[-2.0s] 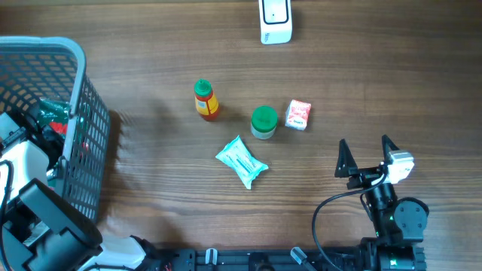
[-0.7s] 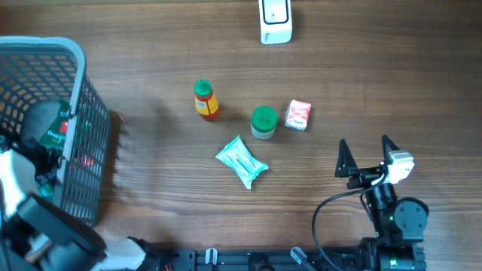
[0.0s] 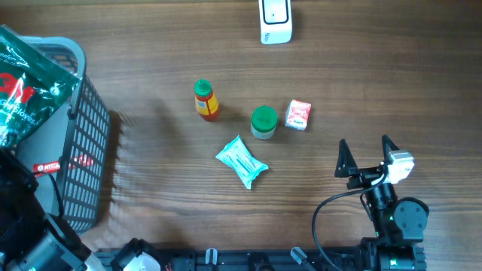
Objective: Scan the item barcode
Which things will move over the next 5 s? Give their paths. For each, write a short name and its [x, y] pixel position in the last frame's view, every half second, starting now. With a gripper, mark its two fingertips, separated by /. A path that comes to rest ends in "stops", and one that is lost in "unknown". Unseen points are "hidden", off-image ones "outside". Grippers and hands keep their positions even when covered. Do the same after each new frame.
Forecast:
green 3M glove packet: [14, 92] [24, 81] [135, 97] [242, 102] [275, 112] [292, 126] [308, 140] [312, 142] stops
red Nescafe stick sachet: [63, 165] [63, 165] [63, 165] [63, 165] [63, 165] [63, 165] [63, 165] [63, 165] [62, 165] [94, 143] [147, 107]
robot's left gripper: outside outside [110, 97]/[111, 97] [236, 91]/[237, 91] [280, 105]/[281, 105] [280, 106]/[298, 110] [172, 67]/[193, 63] [7, 157]/[8, 138] [62, 176]/[63, 162] [56, 170]/[56, 170] [31, 77]/[31, 77]

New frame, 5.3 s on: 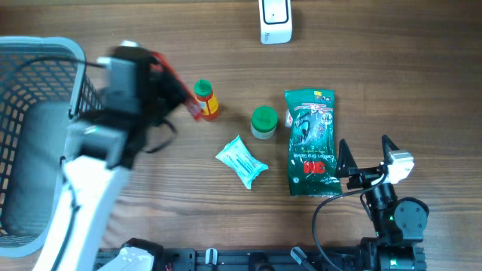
red Nescafe stick sachet: [178, 85] [271, 140] [273, 150] stops
robot's left gripper: [181, 88]/[181, 88] [271, 142]/[272, 142] [259, 146]/[284, 142] [229, 131]/[265, 126] [104, 138]/[147, 117] [57, 197]/[99, 171] [42, 220]/[77, 193] [51, 229]/[90, 199] [73, 244]/[116, 218] stops
robot's right gripper: [343, 140]/[381, 136] [343, 140]/[381, 136] [343, 140]/[381, 136] [343, 140]/[381, 136] [343, 140]/[381, 136] [343, 140]/[381, 136] [343, 140]/[381, 136] [343, 140]/[381, 136] [342, 140]/[381, 136] [343, 140]/[382, 135] [342, 123]/[379, 118]

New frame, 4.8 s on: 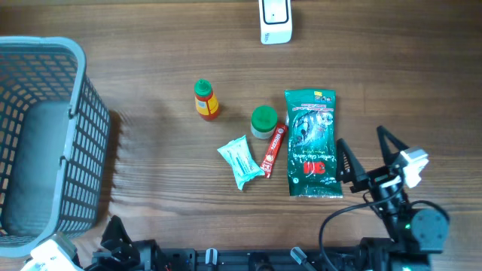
green 3M glove packet: [313, 143] [313, 143] [313, 143] [313, 143] [314, 143] [319, 142] [316, 140] [294, 130] [292, 131] [303, 136] [309, 138]
small pink and white pack: [298, 114] [298, 114] hidden hidden hidden hidden hidden hidden hidden [286, 111] hidden
robot's right gripper: [340, 139]/[377, 127] [321, 100]/[348, 101] [287, 115]/[324, 120] [292, 124]/[329, 128] [296, 127]/[332, 133] [285, 140]/[313, 138] [298, 139]/[298, 139] [283, 125]/[283, 125] [282, 130]/[284, 130] [275, 130]/[288, 126] [265, 117]/[301, 108]

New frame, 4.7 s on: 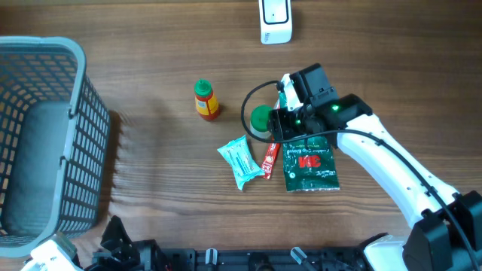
green 3M glove packet: [309, 138] [309, 138] [309, 138] [306, 139] [296, 142] [292, 133] [285, 113] [294, 117] [277, 118] [267, 120] [266, 123]
red Nescafe stick sachet: [272, 151] [272, 151] [272, 151] [271, 151] [270, 151] hidden [279, 137] [282, 144] stops
green-lidded jar: [262, 122] [262, 122] [262, 122] [259, 122] [245, 122] [244, 121] stops
small pink and white pack: [286, 111] hidden hidden [286, 111] hidden hidden [269, 105] [269, 105] [263, 105] [258, 105] [258, 105]
robot's right gripper: [268, 126]/[292, 120] [269, 110]/[305, 102] [293, 110]/[333, 112] [289, 127]/[324, 127] [266, 136]/[301, 133] [276, 137]/[277, 137] [279, 118]/[280, 118] [291, 115]/[291, 115] [273, 120]/[273, 120] [272, 130]/[287, 129] [261, 132]/[284, 131]

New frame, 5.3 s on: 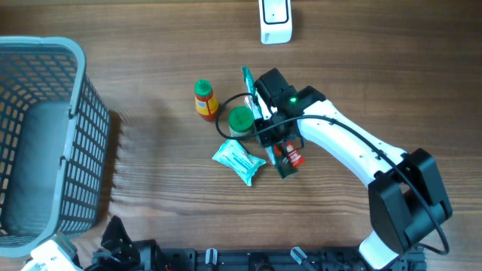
green 3M glove packet: [266, 123] [267, 132] [264, 151] [260, 139] [322, 89] [307, 44] [330, 27] [474, 45] [480, 94] [480, 102] [480, 102]
red Nescafe stick sachet: [285, 142] [293, 133] stops
robot's right gripper: [261, 139]/[272, 136] [276, 116]/[276, 116] [275, 177]/[275, 177] [271, 164]/[271, 164] [321, 104]/[322, 104] [305, 56]/[305, 55] [319, 38]/[319, 38] outside outside [300, 83]/[329, 69] [282, 131]/[295, 120]

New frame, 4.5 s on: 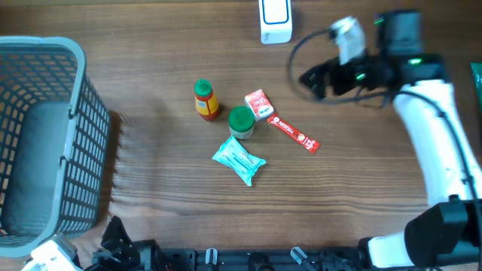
red Nescafe stick sachet: [293, 133] [292, 134] [291, 135] [279, 126] [287, 115] [327, 37] [303, 16] [438, 68] [460, 93] stops
robot's right gripper: [300, 83]/[329, 69] [282, 131]/[295, 120] [289, 135]/[289, 135] [276, 124]/[276, 124] [284, 112]/[285, 112] [332, 23]/[332, 23] outside [453, 43]/[453, 43] [472, 62]/outside [279, 75]/[306, 93] [263, 107]/[277, 121]

